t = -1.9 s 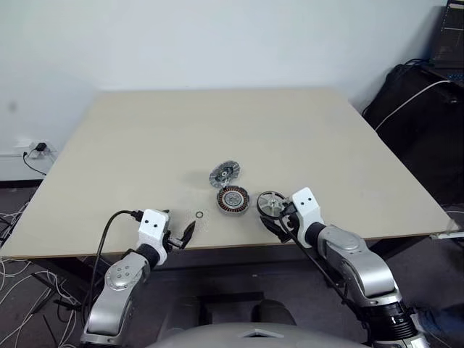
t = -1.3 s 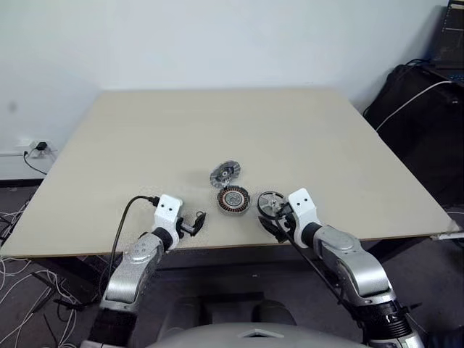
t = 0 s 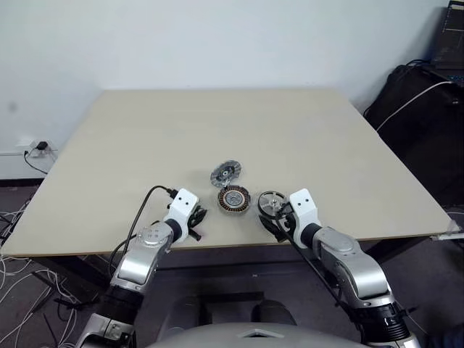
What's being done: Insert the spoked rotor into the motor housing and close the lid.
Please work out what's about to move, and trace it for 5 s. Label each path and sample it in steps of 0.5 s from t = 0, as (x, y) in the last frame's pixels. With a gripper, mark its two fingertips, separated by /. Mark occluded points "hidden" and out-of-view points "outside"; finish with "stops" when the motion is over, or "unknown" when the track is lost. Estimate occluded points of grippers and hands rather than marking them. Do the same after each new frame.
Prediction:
left gripper: (200, 207)/(207, 210) (220, 194)/(226, 197) (235, 190)/(239, 193) (236, 194)/(241, 197) (221, 181)/(239, 186) (184, 204)/(206, 208) (178, 215)/(199, 216) (181, 213)/(202, 214) (184, 213)/(205, 214) stops
right gripper: (259, 215)/(283, 203) (259, 213)/(282, 202) (258, 212)/(281, 201) (257, 210)/(281, 199) (256, 210)/(280, 199) (247, 197)/(253, 191) (223, 192)/(228, 189) stops

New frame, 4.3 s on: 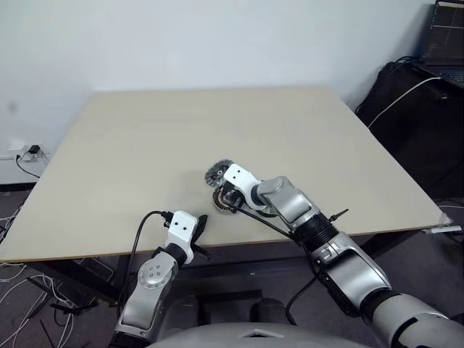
right gripper: (223, 196)/(227, 192) (220, 195)/(225, 191) (222, 195)/(227, 192) (223, 196)/(228, 192) (227, 197)/(231, 193) (224, 196)/(229, 192) (225, 191)/(229, 187) (235, 192)/(240, 188) (231, 194)/(235, 190) (225, 196)/(229, 192) (238, 197)/(242, 194)

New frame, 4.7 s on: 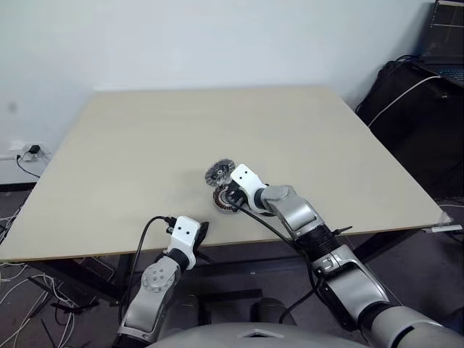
spoked rotor: (268, 203) (268, 203) (268, 203) (268, 203) (268, 203) (265, 198) (260, 191) (241, 185) (228, 194) stops
right gripper: (226, 197)/(231, 194) (246, 197)/(250, 194) (266, 197)/(269, 194) (277, 197)/(280, 192) (269, 198)/(273, 194) (265, 196)/(269, 193) (263, 192)/(266, 189) (242, 186)/(245, 182) (231, 194)/(233, 190) stops

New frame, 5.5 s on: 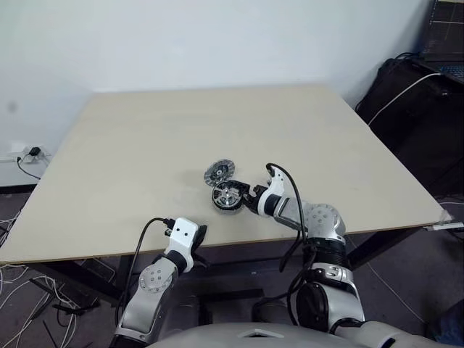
round motor housing: (228, 199) (228, 199) (228, 199) (228, 199) (228, 199) (229, 199) (229, 199) (230, 199) (243, 202) (238, 203) (235, 204)
gray motor lid: (218, 173) (218, 173) (218, 173) (218, 173) (218, 173) (221, 173) (221, 173) (222, 172) (245, 173) (252, 177) (248, 177)
spoked rotor: (227, 196) (227, 196) (226, 197) (226, 197) (226, 197) (228, 197) (228, 197) (229, 196) (242, 199) (237, 201) (235, 202)
right gripper: (231, 199)/(226, 182) (228, 196)/(228, 185) (225, 193)/(229, 187) (223, 199)/(228, 194) (229, 199)/(233, 194) (234, 209)/(238, 200) (231, 212)/(236, 195) (228, 211)/(232, 186) (236, 212)/(246, 190) (224, 207)/(246, 193) (226, 210)/(241, 193)

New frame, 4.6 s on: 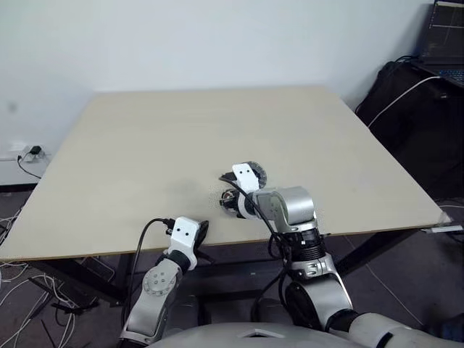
gray motor lid: (250, 176) (248, 178) (246, 179) (248, 181) (253, 183) (258, 186) (262, 191) (252, 190) hidden (253, 190) (253, 191)
right gripper: (222, 205)/(244, 193) (227, 211)/(241, 193) (232, 218)/(237, 192) (232, 218)/(237, 192) (231, 217)/(239, 192) (228, 215)/(241, 193) (221, 213)/(241, 195) (205, 206)/(223, 186) (233, 165)/(248, 154) (279, 174)/(287, 169) (257, 188)/(265, 183)

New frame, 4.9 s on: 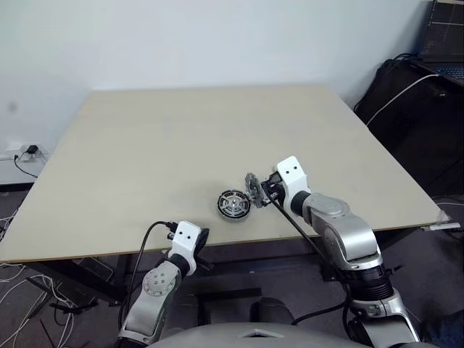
gray motor lid: (254, 190) (246, 195) (238, 201) (233, 202) stops
left gripper: (188, 224)/(209, 228) (188, 223)/(208, 227) (187, 222)/(208, 226) (187, 221)/(207, 225) (186, 223)/(206, 226) (185, 223)/(205, 225) (184, 222)/(204, 225) (184, 221)/(204, 224) (183, 220)/(204, 222) (178, 216)/(199, 215) (193, 183)/(218, 180)
right gripper: (260, 187)/(267, 182) (246, 193)/(255, 185) (232, 199)/(244, 188) (222, 201)/(237, 187) (222, 209)/(234, 188) stops

